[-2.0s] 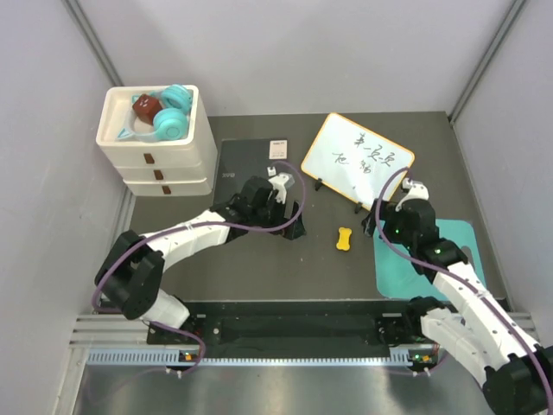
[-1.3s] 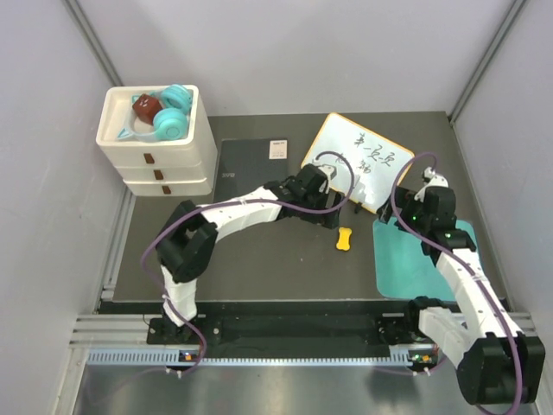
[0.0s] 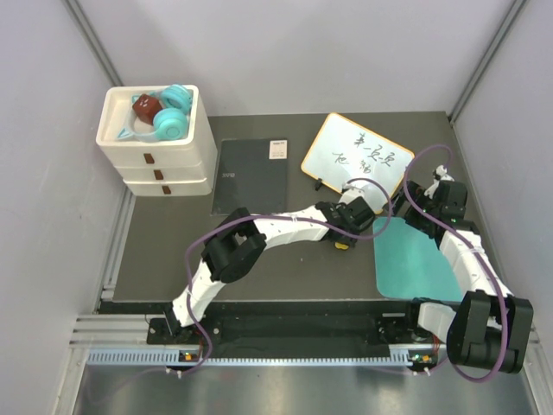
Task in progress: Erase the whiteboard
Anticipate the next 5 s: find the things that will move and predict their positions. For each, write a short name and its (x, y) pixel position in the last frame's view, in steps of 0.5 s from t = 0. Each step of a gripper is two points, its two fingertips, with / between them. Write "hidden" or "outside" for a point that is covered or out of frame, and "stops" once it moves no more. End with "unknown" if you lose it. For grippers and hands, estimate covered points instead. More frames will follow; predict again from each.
yellow and black bone-shaped eraser: (343, 238) (340, 235) hidden hidden hidden hidden hidden hidden (365, 164) (373, 175) hidden
robot's left gripper: (329, 232)/(348, 239) (334, 233)/(341, 235) (327, 225)/(327, 225) (316, 213)/(316, 213) (319, 177)/(320, 177) (334, 164)/(334, 165) (334, 153)/(334, 153) (339, 153)/(340, 154) (363, 166)/(364, 166) (368, 176)/(368, 176) (340, 168)/(341, 168)
robot's right gripper: (385, 206)/(408, 219) (385, 207)/(408, 219) (380, 206)/(401, 217) (377, 202)/(396, 213) (376, 196)/(393, 208) (372, 188)/(384, 198) (371, 189)/(372, 190) (371, 193)/(372, 194) stops

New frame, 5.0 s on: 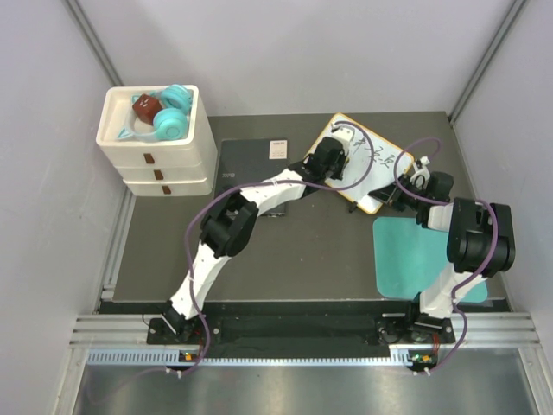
robot's left gripper: (340, 168)/(341, 168) (363, 187)/(363, 188) (353, 175)/(354, 175) (347, 177)/(347, 177) (353, 186)/(353, 186) (325, 146)/(326, 146) (330, 143)/(331, 143) (393, 177)/(394, 178) (380, 165)/(380, 165) (333, 141)/(334, 141) (353, 141)/(354, 142)

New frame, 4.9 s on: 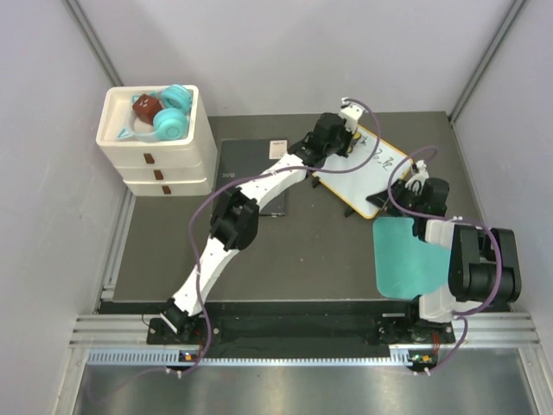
yellow and black bone-shaped eraser: (353, 143) hidden hidden (364, 145) (389, 170) (394, 171) (368, 160) hidden (356, 144) (353, 140) (364, 147)
robot's left gripper: (351, 141)/(352, 141) (376, 155)/(376, 155) (350, 141)/(350, 142) (356, 142)/(356, 143) (391, 166)/(392, 167) (395, 170)/(395, 170) (358, 156)/(358, 157) (365, 164)/(366, 165) (355, 145)/(355, 145) (352, 139)/(353, 140) (375, 147)/(376, 148)

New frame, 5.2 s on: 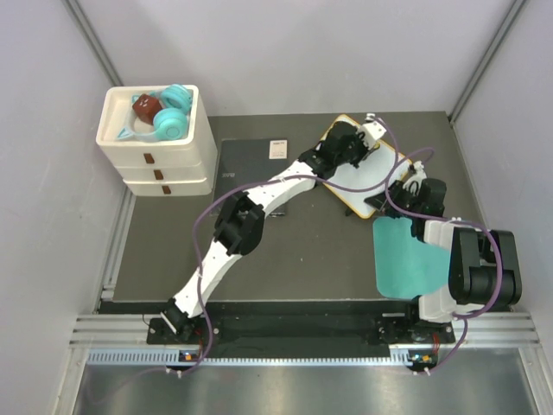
yellow and black bone-shaped eraser: (370, 150) (343, 162) (336, 184) (336, 195) (336, 199) (336, 199) (337, 201) (337, 204) stops
robot's left gripper: (366, 148)/(367, 149) (340, 161)/(341, 162) (334, 181)/(335, 181) (335, 196)/(336, 196) (333, 199)/(334, 199) (337, 198)/(337, 199) (337, 200)/(338, 200) (337, 203)/(337, 203) (337, 206)/(337, 206) stops
robot's right gripper: (366, 202)/(368, 202) (367, 199)/(368, 200) (368, 199)/(369, 199) (372, 198)/(373, 199) (372, 197)/(374, 198) (373, 198)/(375, 198) (377, 199)/(378, 200) (377, 196)/(379, 197) (378, 197)/(380, 198) (378, 203)/(385, 205) (392, 212)/(414, 219)

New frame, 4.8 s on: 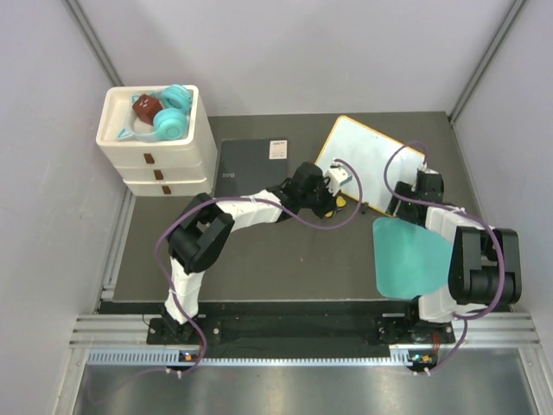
yellow and black bone-shaped eraser: (335, 207) (334, 207) (331, 204) (328, 200) (322, 206) (315, 214) (309, 221) stops
robot's left gripper: (336, 206)/(336, 207) (334, 206)/(334, 207) (331, 203)/(331, 203) (328, 199)/(328, 199) (316, 202)/(323, 209) (302, 195)/(320, 210) (305, 157)/(321, 167) (314, 159)/(329, 168) (317, 165)/(330, 172) (324, 165)/(332, 170) (328, 168)/(331, 170)
robot's right gripper: (389, 211)/(410, 218) (394, 221)/(418, 229) (396, 217)/(421, 226) (395, 193)/(423, 202) (397, 195)/(424, 204) (394, 194)/(420, 203) (404, 196)/(422, 210) (406, 190)/(422, 204) (402, 191)/(415, 205) (401, 188)/(410, 199) (403, 190)/(410, 199)

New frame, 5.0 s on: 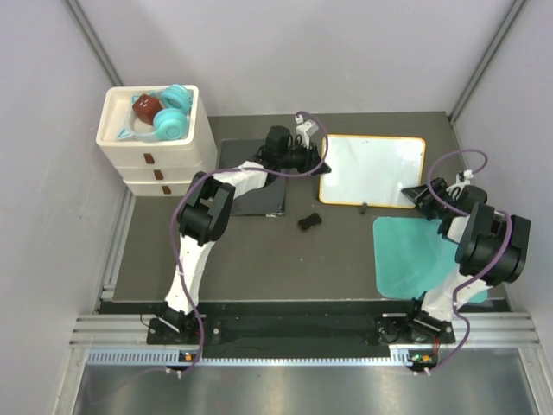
yellow-framed whiteboard: (372, 171) (375, 160) (375, 154) (365, 159) (363, 163) (360, 164) (358, 162) (357, 161) (356, 162) stops
robot's left gripper: (328, 168)/(331, 170) (333, 154)/(335, 155) (335, 141)/(338, 143) (323, 147)/(326, 149) (320, 153)/(322, 155) (318, 153)/(320, 154) (317, 151)/(320, 153) (315, 148)/(317, 150) (314, 148)/(317, 149) (314, 150)/(316, 151) (308, 151)/(314, 153)
robot's right gripper: (403, 190)/(410, 199) (405, 186)/(410, 193) (400, 185)/(404, 191) (388, 192)/(393, 197) (386, 195)/(392, 200) (384, 195)/(390, 200) (383, 194)/(389, 200) (381, 193)/(387, 198) stops

